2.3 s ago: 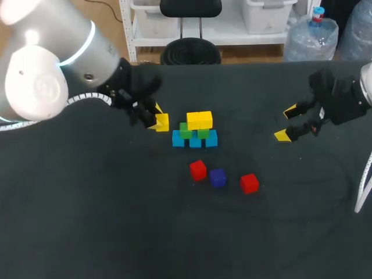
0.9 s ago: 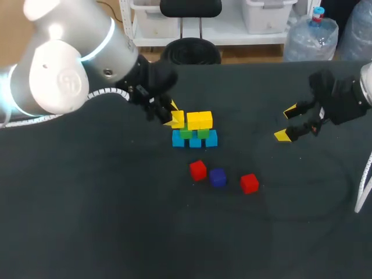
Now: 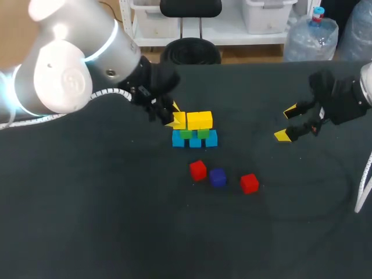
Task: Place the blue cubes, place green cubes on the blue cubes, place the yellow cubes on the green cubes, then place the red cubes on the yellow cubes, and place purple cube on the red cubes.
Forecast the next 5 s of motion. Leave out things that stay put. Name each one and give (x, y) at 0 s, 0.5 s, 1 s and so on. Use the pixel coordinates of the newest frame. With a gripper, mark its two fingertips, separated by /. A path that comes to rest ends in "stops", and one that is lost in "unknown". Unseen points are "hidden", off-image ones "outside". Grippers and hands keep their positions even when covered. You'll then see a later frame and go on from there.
yellow cube: (180, 120) (180, 121) (181, 121) (181, 121) (180, 121) (148, 129) (123, 134) (119, 134) stops
robot's left gripper: (177, 114)/(177, 123) (177, 114)/(177, 123) (178, 114)/(178, 123) (178, 114)/(178, 123) (178, 114)/(178, 123) (177, 108)/(177, 132) (167, 107)/(168, 132) (135, 116)/(134, 144) (122, 116)/(104, 142) (135, 115)/(113, 135) (128, 117)/(110, 131)

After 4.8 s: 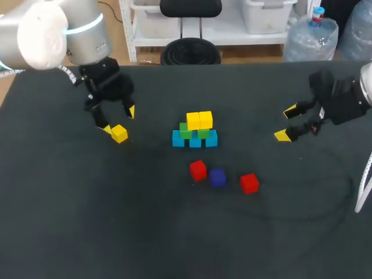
yellow cube: (119, 134) (119, 134) (119, 134) (120, 134) (123, 128) (133, 114) (150, 104) (159, 108) (168, 112) (172, 114) (176, 117)
robot's left gripper: (130, 117)/(111, 131) (125, 119)/(107, 132) (124, 122)/(110, 133) (122, 127)/(112, 136) (122, 126)/(115, 132) (130, 107)/(127, 114) (146, 98)/(145, 106) (152, 106)/(151, 114) (164, 106)/(164, 114) (169, 110)/(169, 118) (173, 112)/(173, 120)

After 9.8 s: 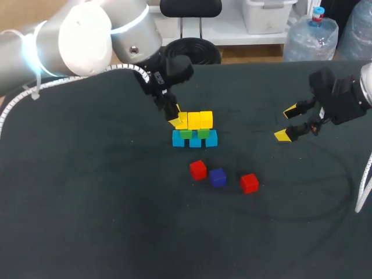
robot's left gripper: (177, 115)/(178, 123) (177, 116)/(178, 123) (177, 116)/(178, 123) (177, 112)/(178, 129) (174, 104)/(176, 127) (166, 100)/(166, 120) (163, 118)/(163, 121) (164, 122)/(164, 122) (166, 122)/(166, 122) stops

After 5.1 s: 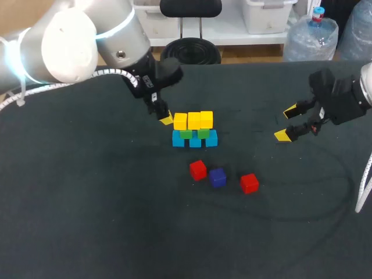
robot's left gripper: (169, 121)/(169, 121) (169, 122)/(169, 122) (167, 121)/(167, 121) (169, 119)/(169, 119) (170, 119)/(170, 119) (166, 114)/(166, 114) (154, 100)/(155, 113) (142, 101)/(141, 135) (133, 101)/(137, 138) (125, 104)/(130, 142) (125, 104)/(130, 142)
robot's right gripper: (278, 136)/(287, 116) (278, 136)/(287, 116) (278, 136)/(287, 116) (278, 136)/(287, 116) (278, 136)/(287, 116) (278, 136)/(287, 116) (278, 136)/(287, 116) (278, 136)/(287, 116) (278, 136)/(287, 116) (278, 136)/(287, 116) (278, 166)/(274, 139)

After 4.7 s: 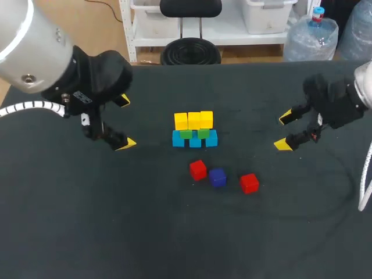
red cube: (249, 184) (249, 184) (249, 184) (249, 184) (249, 184) (249, 184) (247, 168) (242, 141) (229, 116) (216, 107) (204, 109)
robot's right gripper: (278, 145)/(283, 122) (285, 176)/(273, 148) (279, 186)/(262, 156) (265, 195)/(249, 166) (262, 196)/(247, 169) (256, 188)/(248, 175) (253, 174)/(248, 164) (249, 145)/(246, 135) (232, 120)/(231, 110) (220, 110)/(220, 100) (207, 113)/(207, 104)

